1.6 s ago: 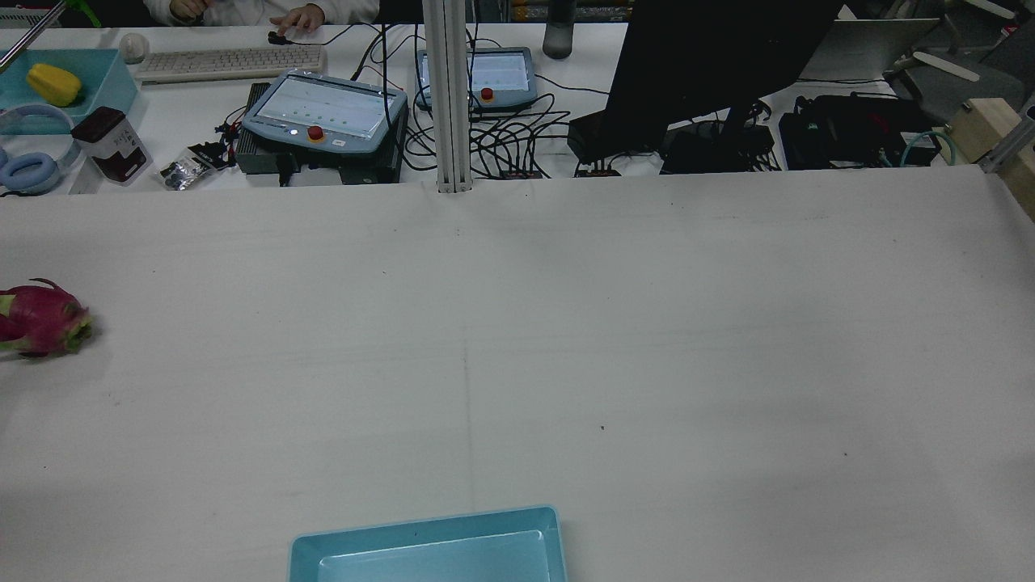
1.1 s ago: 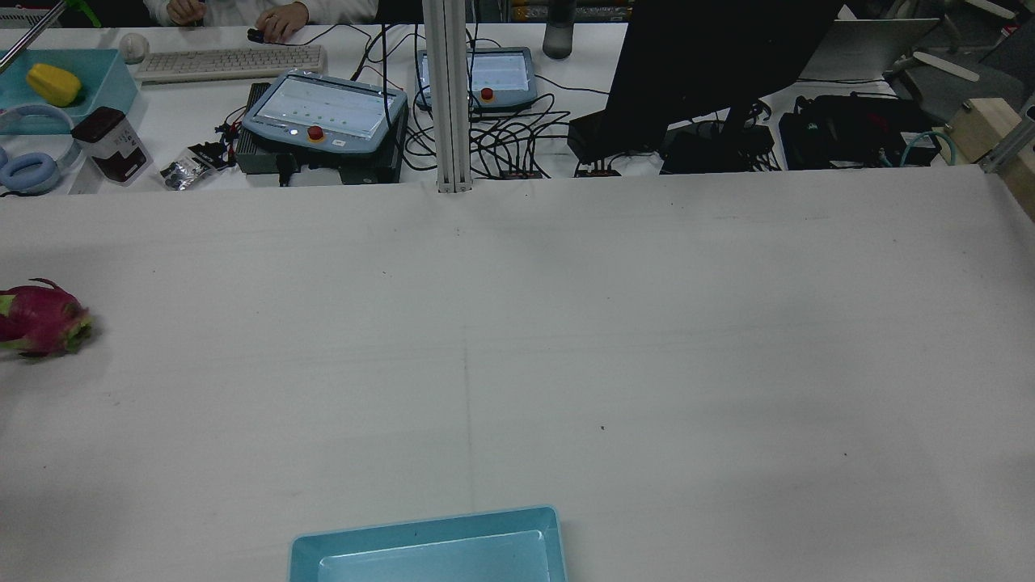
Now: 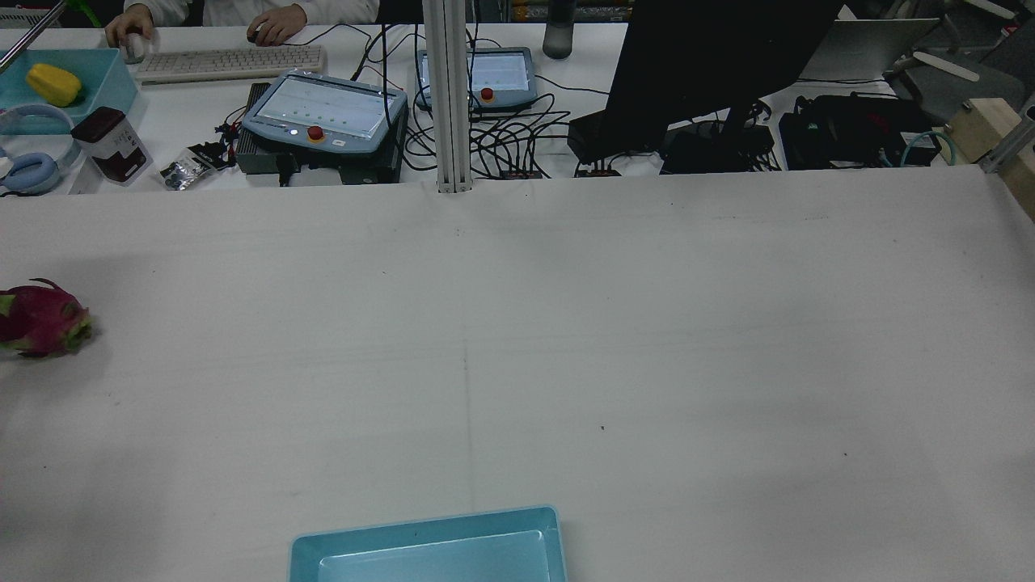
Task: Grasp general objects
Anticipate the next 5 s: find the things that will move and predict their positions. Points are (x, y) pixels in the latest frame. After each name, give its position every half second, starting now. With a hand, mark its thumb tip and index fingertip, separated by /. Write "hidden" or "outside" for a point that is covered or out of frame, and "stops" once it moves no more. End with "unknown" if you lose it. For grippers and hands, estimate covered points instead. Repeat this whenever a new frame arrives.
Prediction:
five-fingered robot hand: (0, 299)/(8, 163) (0, 300)/(13, 162) (0, 301)/(19, 160) (0, 303)/(24, 163) (2, 326)/(39, 176) (6, 356)/(57, 194) (2, 357)/(47, 195) (8, 362)/(51, 201) (19, 371)/(65, 212) (21, 381)/(69, 226) (18, 387)/(65, 236)

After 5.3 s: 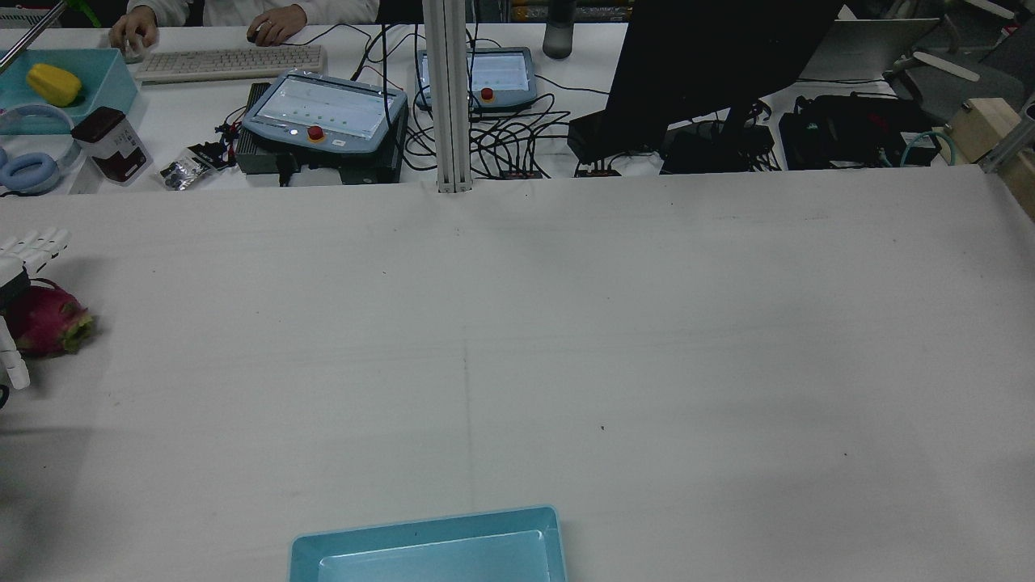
pink dragon fruit: (44, 320) (45, 320) (45, 320) (45, 320) (44, 320) (44, 320) (41, 321) (36, 317) (41, 282) (18, 208) (7, 177)
five-fingered robot hand: (21, 385)/(68, 234) (27, 380)/(74, 230) (20, 383)/(73, 233) (21, 380)/(79, 231) (17, 385)/(83, 253) (15, 386)/(87, 273) (10, 381)/(82, 290) (3, 377)/(75, 296) (16, 347)/(78, 252) (2, 274)/(37, 146) (0, 246)/(47, 135)

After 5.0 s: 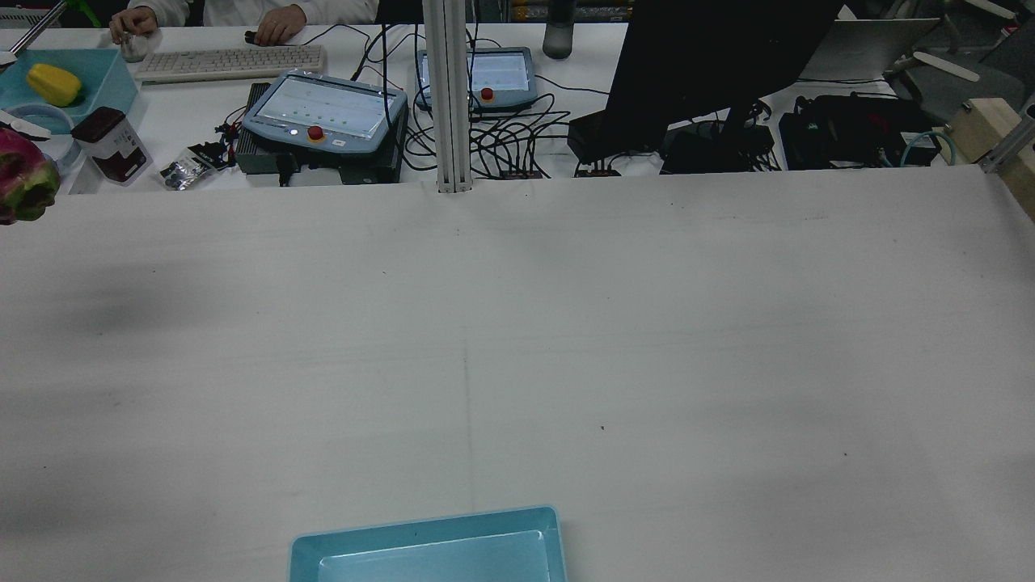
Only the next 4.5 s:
pink dragon fruit: (7, 175) (9, 155) (38, 157) (73, 191) (107, 241) (165, 317) (281, 399) (383, 485) (432, 543) (457, 571)
five-fingered robot hand: (0, 244)/(49, 136) (0, 230)/(58, 112) (16, 251)/(107, 114) (32, 289)/(155, 151) (47, 332)/(199, 203) (92, 400)/(263, 285) (194, 470)/(385, 377) (287, 539)/(486, 467) (333, 573)/(533, 537) (362, 580)/(557, 572)
human hand on the left: (152, 27)/(134, 31) (152, 27)/(134, 31) (205, 26)/(195, 36) (227, 26)/(221, 39) stops

